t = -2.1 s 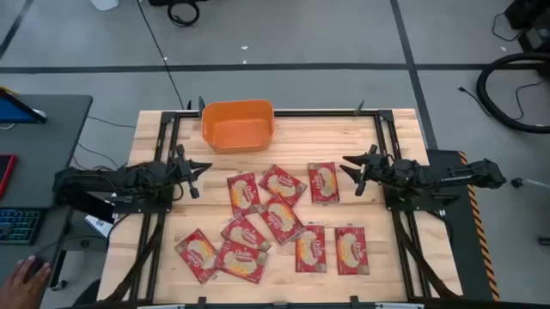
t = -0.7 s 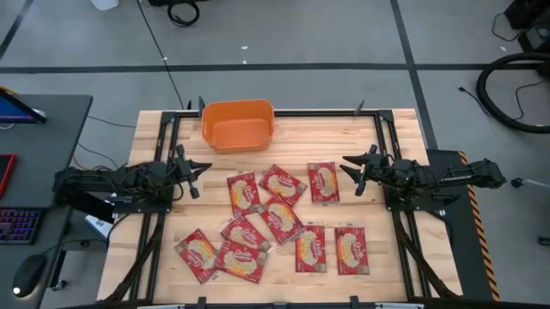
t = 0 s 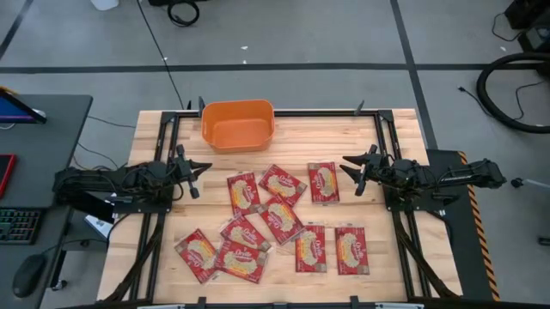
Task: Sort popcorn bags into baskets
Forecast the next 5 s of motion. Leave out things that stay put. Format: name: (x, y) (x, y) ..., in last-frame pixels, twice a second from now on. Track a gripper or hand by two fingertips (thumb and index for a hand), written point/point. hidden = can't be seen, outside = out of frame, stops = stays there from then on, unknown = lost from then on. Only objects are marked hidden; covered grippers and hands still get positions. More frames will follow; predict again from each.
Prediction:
red popcorn bag: (283, 185) (283, 185) (283, 185) (283, 185) (283, 185) (283, 185) (283, 185) (283, 185) (281, 184) (269, 171) (254, 156)
robot's left gripper: (212, 164)/(212, 165) (212, 164)/(212, 165) (213, 164)/(213, 165) (212, 171)/(212, 171) (211, 163)/(211, 164) (227, 162)/(227, 167) (231, 163)/(232, 171) stops
robot's right gripper: (340, 164)/(343, 157) (340, 164)/(343, 157) (346, 156)/(349, 147) (341, 160)/(343, 152) (328, 175)/(330, 166) (319, 185)/(320, 176) (305, 195)/(303, 185) (302, 198)/(298, 191) (299, 192)/(298, 191) (275, 168)/(275, 168) (247, 144)/(247, 143)

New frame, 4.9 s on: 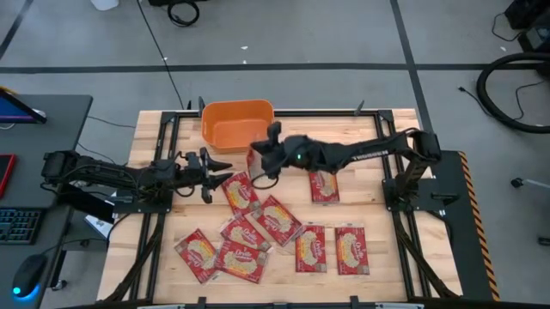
red popcorn bag: (257, 161) (243, 135) (223, 128) (225, 124) (220, 122) (229, 122) (231, 121) (244, 119) (236, 122) (239, 125) (245, 127)
hand on the right: outside outside (250, 307)/(239, 301) (254, 295)/(242, 286) (253, 296)/(240, 285) (260, 292)/(247, 280) (266, 290)/(252, 277) (273, 288)/(259, 276) (270, 291)/(256, 279) (275, 293)/(261, 281) (284, 290)/(273, 275)
robot's left gripper: (232, 166)/(233, 174) (234, 172)/(235, 179) (232, 163)/(234, 170) (229, 156)/(232, 163) stops
robot's right gripper: (251, 145)/(251, 144) (235, 123)/(235, 122) (218, 112)/(218, 112) (223, 103)/(223, 103) (221, 102)/(221, 102) (229, 106)/(229, 106) (231, 100)/(231, 99) (236, 107)/(236, 107) (241, 111)/(241, 111) (238, 118)/(238, 118) (257, 116)/(256, 115)

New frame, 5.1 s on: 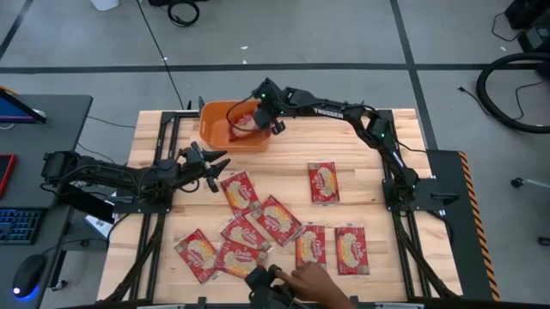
red popcorn bag: (278, 220) (278, 220) (278, 220) (278, 220) (278, 220) (278, 218) (277, 215) (276, 213) (276, 212) (277, 210) (277, 208)
robot's left gripper: (227, 152)/(231, 159) (225, 149)/(230, 156) (220, 141)/(225, 149) (229, 158)/(231, 167) (233, 170)/(233, 179) stops
robot's right gripper: (259, 116)/(257, 113) (253, 120)/(251, 113) (251, 166)/(250, 159) (261, 199)/(260, 192) (266, 200)/(265, 191) (272, 200)/(271, 197) (265, 185)/(265, 185) (271, 188)/(272, 183) (271, 195)/(275, 186) (271, 190)/(272, 188) (262, 178)/(262, 178)

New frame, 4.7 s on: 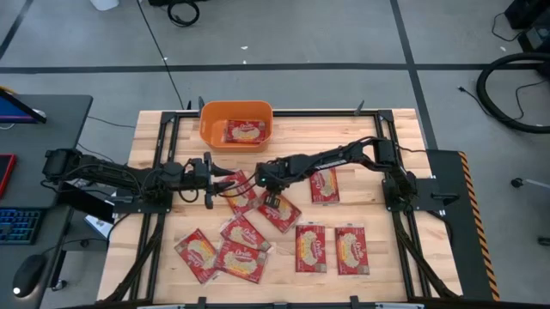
red popcorn bag: (278, 209) (277, 207) (277, 206) (277, 206) (279, 204) (281, 200) (275, 194) (269, 187) (265, 181) (262, 176) (261, 174)
robot's left gripper: (235, 173)/(236, 182) (234, 170)/(235, 178) (234, 173)/(236, 182) (234, 173)/(236, 182) (234, 173)/(236, 182) (234, 173)/(236, 182) (234, 173)/(236, 183) (239, 177)/(241, 187) (249, 173)/(255, 183) (255, 172)/(262, 183) (256, 173)/(262, 182)
robot's right gripper: (269, 188)/(269, 187) (259, 175)/(259, 175) (252, 208)/(252, 202) (247, 211)/(248, 196) (256, 208)/(255, 196) (257, 199)/(257, 198) (251, 190)/(251, 190) (249, 174)/(249, 174) (248, 163)/(248, 163) (249, 168)/(249, 168) (246, 167)/(246, 167)

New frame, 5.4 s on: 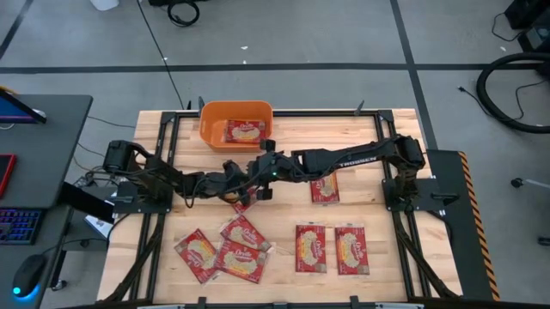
red popcorn bag: (260, 173) (254, 163) (247, 153) (241, 143) (235, 133) stops
robot's left gripper: (259, 178)/(260, 179) (252, 173)/(253, 174) (236, 157)/(236, 158) (228, 123)/(229, 124) (219, 129)/(220, 133) (230, 111)/(232, 120) (238, 167)/(236, 176) (227, 184)/(225, 192) (226, 189)/(223, 197) (225, 187)/(222, 194) (225, 187)/(225, 187)
robot's right gripper: (248, 169)/(248, 166) (269, 164)/(272, 152) (287, 172)/(290, 161) (294, 186)/(297, 175) (295, 195)/(298, 184) (296, 185)/(299, 174) (291, 178)/(293, 167) (291, 181)/(292, 170) stops

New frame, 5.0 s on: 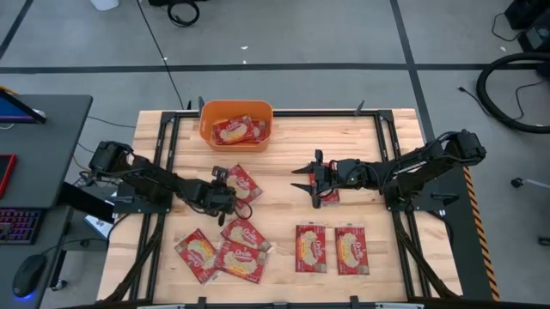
red popcorn bag: (240, 185) (245, 175) (243, 138) (239, 132) (236, 132) stops
red popcorn bag: (246, 238) (246, 238) (246, 238) (246, 238) (246, 238) (246, 238) (246, 238) (245, 238) (238, 224) (234, 196) (235, 164)
robot's left gripper: (226, 187)/(226, 187) (234, 173)/(234, 174) (235, 136)/(235, 136) (227, 114)/(228, 115) (245, 162)/(244, 171) (248, 200)/(247, 210) (260, 219)/(258, 227) (253, 231)/(250, 238) (242, 235)/(241, 236) (238, 191)/(238, 191) (240, 124)/(240, 124)

